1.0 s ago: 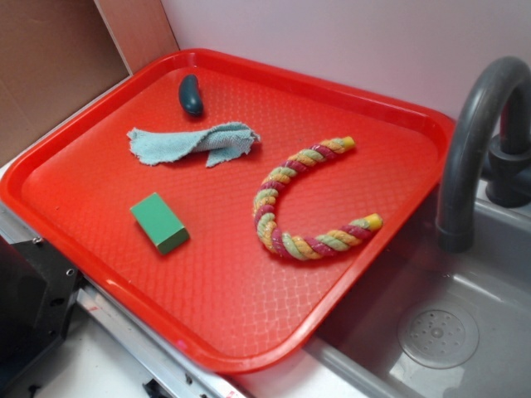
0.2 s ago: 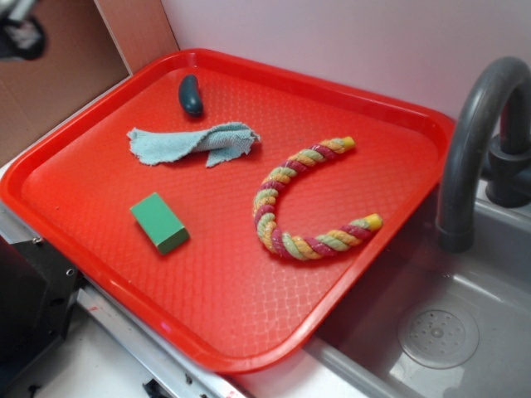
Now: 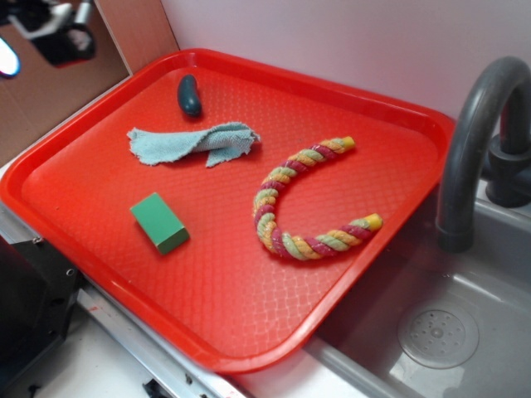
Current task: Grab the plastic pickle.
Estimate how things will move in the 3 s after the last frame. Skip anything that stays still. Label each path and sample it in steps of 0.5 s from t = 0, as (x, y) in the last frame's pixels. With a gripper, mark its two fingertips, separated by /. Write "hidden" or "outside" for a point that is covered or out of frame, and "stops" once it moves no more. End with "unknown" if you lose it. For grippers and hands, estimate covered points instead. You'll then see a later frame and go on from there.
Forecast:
dark green plastic pickle: (190, 95) (190, 95) (190, 95) (190, 95) (192, 95) (194, 97) (177, 80)
robot's right gripper: (19, 74)/(79, 58) (86, 99)/(143, 74) (142, 107)/(194, 85) (168, 106)/(217, 86) (181, 109)/(214, 94) (183, 105)/(215, 100) (179, 84)/(214, 85)

